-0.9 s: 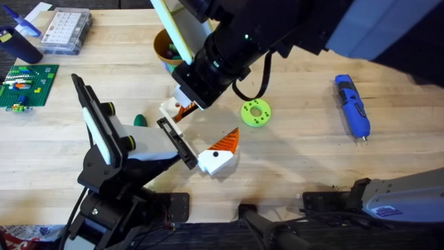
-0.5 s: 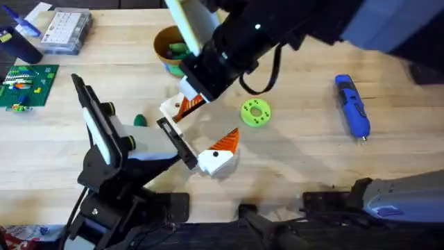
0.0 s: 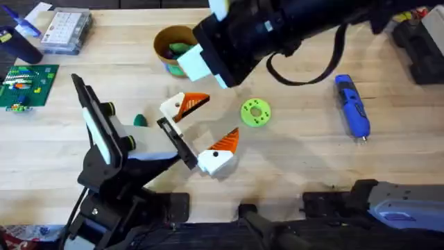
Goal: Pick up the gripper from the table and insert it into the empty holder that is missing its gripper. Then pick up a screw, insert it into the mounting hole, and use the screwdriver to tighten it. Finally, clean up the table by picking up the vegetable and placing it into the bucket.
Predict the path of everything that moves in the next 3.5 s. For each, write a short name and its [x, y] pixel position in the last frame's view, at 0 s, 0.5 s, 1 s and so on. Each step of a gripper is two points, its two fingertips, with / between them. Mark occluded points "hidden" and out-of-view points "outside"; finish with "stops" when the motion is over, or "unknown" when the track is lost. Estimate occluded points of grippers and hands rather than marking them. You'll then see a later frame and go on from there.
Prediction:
right gripper: [205, 72]/[209, 76] [199, 75]/[203, 79] [193, 85]/[196, 90] [187, 93]/[190, 97] [182, 99]/[185, 103] [178, 102]/[182, 106] [176, 103]/[180, 107] [174, 103]/[177, 107]

